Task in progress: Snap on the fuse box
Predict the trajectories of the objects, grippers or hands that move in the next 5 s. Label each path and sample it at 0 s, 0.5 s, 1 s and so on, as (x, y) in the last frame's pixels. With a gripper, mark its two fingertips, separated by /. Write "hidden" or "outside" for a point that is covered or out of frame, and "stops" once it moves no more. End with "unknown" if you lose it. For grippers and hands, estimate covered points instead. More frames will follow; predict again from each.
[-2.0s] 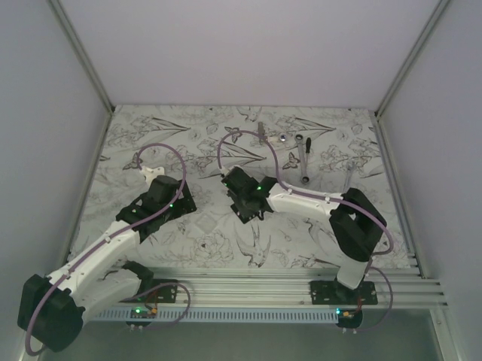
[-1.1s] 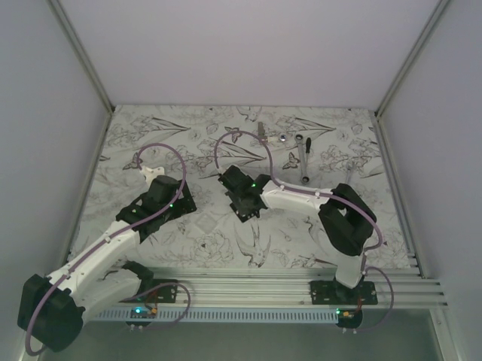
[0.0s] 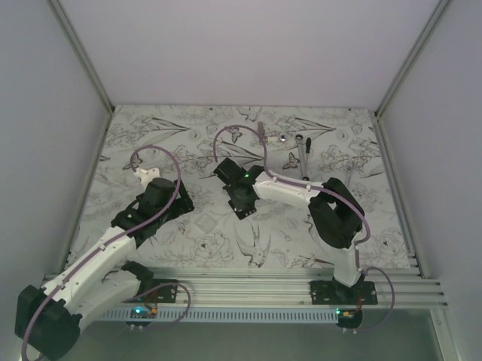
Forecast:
clear plastic fuse box cover: (206, 223) (206, 223) (206, 223) (206, 223) (206, 223) (206, 223) (206, 223) (205, 221) (212, 214) (232, 205) (241, 201)
left gripper: (178, 215)/(193, 208) (179, 216)/(193, 209) (179, 216)/(194, 209) (182, 223)/(198, 215) (194, 224)/(213, 218) (188, 228)/(222, 216) (187, 229)/(222, 216) (190, 227)/(220, 217) (199, 219)/(224, 214) (222, 204)/(241, 208) (232, 197)/(249, 205)
right gripper: (239, 208)/(246, 205) (239, 208)/(246, 204) (239, 209)/(247, 205) (246, 207)/(239, 188) (265, 212)/(258, 185) (269, 205)/(266, 176) (264, 204)/(263, 177) (256, 210)/(257, 184) (255, 218)/(257, 192) (274, 219)/(278, 192) (283, 220)/(288, 192)

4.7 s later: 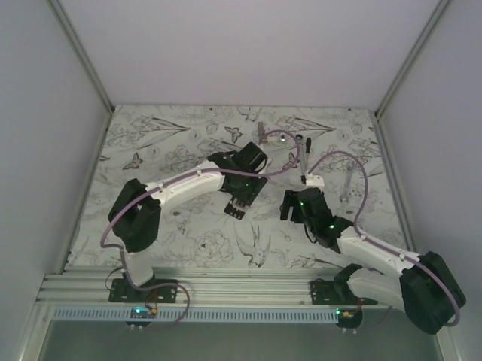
left gripper: (233, 197)/(249, 205) (232, 198)/(248, 206) (232, 199)/(248, 207) (232, 199)/(248, 208) (233, 200)/(249, 209) (230, 199)/(245, 206) (223, 197)/(238, 200) (226, 202)/(239, 203) (228, 203)/(238, 204) (229, 206)/(238, 206) (213, 204)/(225, 202)
right gripper: (283, 220)/(288, 192) (284, 220)/(288, 192) (284, 220)/(288, 193) (283, 221)/(287, 193) (282, 221)/(286, 193) (275, 218)/(276, 196) (265, 212)/(259, 201) (258, 210)/(250, 203) (255, 210)/(248, 204) (255, 213)/(248, 206) (268, 206)/(271, 204)

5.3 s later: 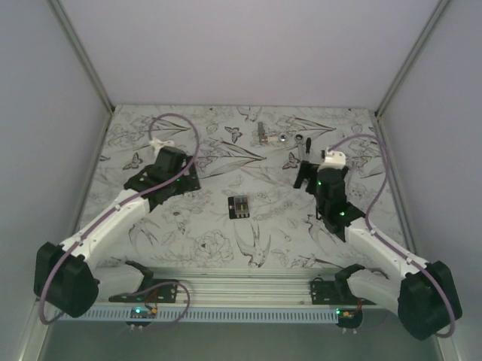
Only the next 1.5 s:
left gripper: (183, 193)/(199, 188) (115, 199)/(140, 194) (134, 178)/(171, 174) (133, 176)/(171, 173)
right gripper: (296, 187)/(316, 194) (315, 196)/(333, 201) stops

